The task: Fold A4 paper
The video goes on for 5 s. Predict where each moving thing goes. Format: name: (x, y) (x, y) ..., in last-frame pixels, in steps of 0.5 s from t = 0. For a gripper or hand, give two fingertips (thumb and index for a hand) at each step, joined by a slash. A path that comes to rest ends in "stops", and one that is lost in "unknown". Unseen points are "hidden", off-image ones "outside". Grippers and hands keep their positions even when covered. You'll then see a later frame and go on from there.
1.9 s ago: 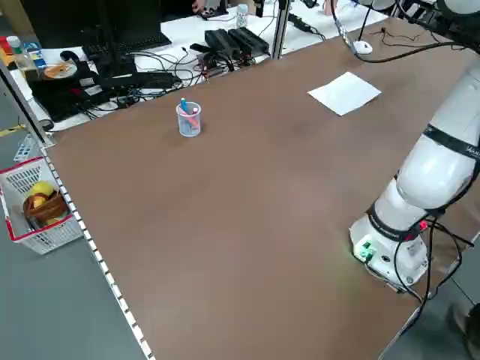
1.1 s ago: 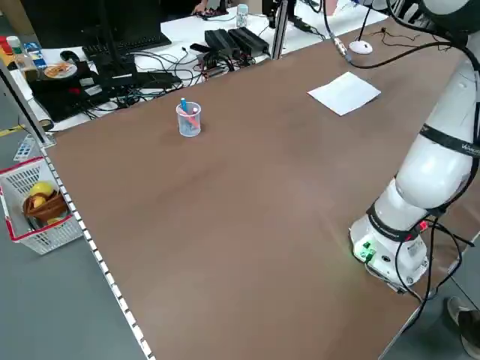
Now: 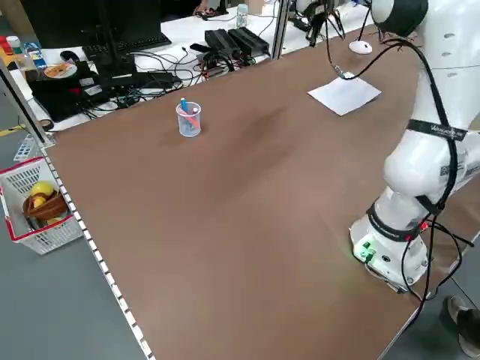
left black gripper: (311, 47)/(313, 46) (312, 67)/(315, 67) (314, 88)/(317, 88) (314, 91)/(317, 91) (314, 94)/(317, 94) (314, 95)/(317, 95) (314, 95)/(317, 95) (314, 95)/(316, 95) (313, 93)/(315, 93) (311, 92)/(314, 92) (306, 89)/(308, 89)
right black gripper: (395, 47)/(401, 50) (383, 57)/(389, 60) (372, 68)/(378, 70) (370, 73)/(375, 75) (367, 78)/(371, 80) (365, 79)/(368, 81) (364, 75)/(366, 77) (361, 72)/(363, 74) (355, 72)/(357, 74) (349, 73)/(351, 74) (350, 81)/(352, 82)
human hand: (199, 11)/(193, 15) (200, 11)/(194, 15) (200, 11)/(194, 15) (201, 11)/(194, 15) (201, 11)/(194, 15) (201, 11)/(194, 15) (201, 11)/(194, 15) (202, 11)/(195, 15) (205, 10)/(199, 14) (208, 9)/(203, 13) outside

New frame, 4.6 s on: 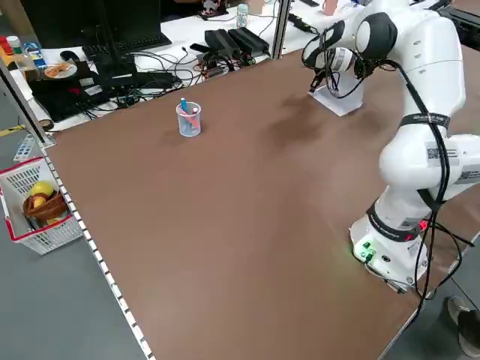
white A4 paper: (340, 91) (338, 93) (335, 96) (334, 98) stops
left black gripper: (311, 92)/(313, 92) (305, 88)/(307, 88) (298, 85)/(301, 85) (291, 80)/(294, 80) (281, 73)/(284, 73) (269, 61)/(276, 60) (256, 46)/(269, 45) (242, 31)/(262, 29) (239, 20)/(259, 23) stops
right black gripper: (348, 73)/(350, 74) (350, 83)/(353, 84) (353, 93)/(355, 94) (354, 101)/(357, 101) (353, 101)/(355, 102) (349, 100)/(352, 100) (344, 97)/(347, 98) (339, 94)/(342, 95) (335, 89)/(337, 90) (331, 82)/(333, 83) (327, 74)/(329, 75)

